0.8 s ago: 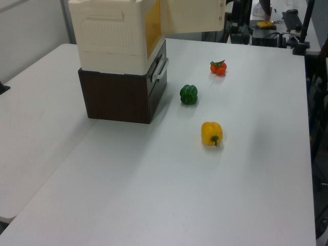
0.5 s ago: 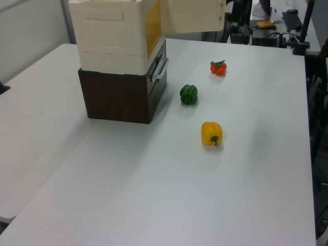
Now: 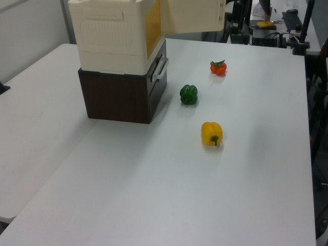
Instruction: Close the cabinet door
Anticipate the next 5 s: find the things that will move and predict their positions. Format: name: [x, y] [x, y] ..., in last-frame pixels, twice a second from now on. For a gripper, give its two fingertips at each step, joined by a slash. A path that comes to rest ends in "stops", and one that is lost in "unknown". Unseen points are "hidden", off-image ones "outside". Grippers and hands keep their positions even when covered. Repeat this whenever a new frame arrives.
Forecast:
cream cabinet door: [193, 14] [193, 14] [193, 14] [193, 14] [193, 14] [192, 15] [189, 17] [186, 20] [182, 22] [173, 25] [162, 27]
black robot gripper: [234, 33]/[235, 32] [239, 23]/[241, 22] [241, 14]/[243, 13] [230, 11]/[232, 10] [221, 10]/[223, 9] [216, 12]/[218, 11] [212, 16]/[213, 15] [205, 18]/[207, 17] [196, 18]/[197, 16] [181, 21]/[182, 19] [166, 26]/[166, 24]

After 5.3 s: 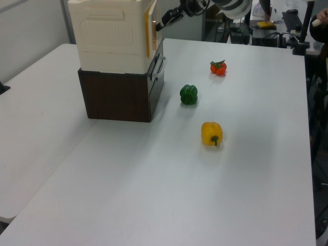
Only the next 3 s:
black robot gripper: [156, 30]/[156, 27] [152, 31]/[151, 28] [161, 36]/[160, 33] [196, 44]/[196, 42] [226, 41]/[227, 39] [235, 37]/[236, 35] [222, 44]/[223, 42]

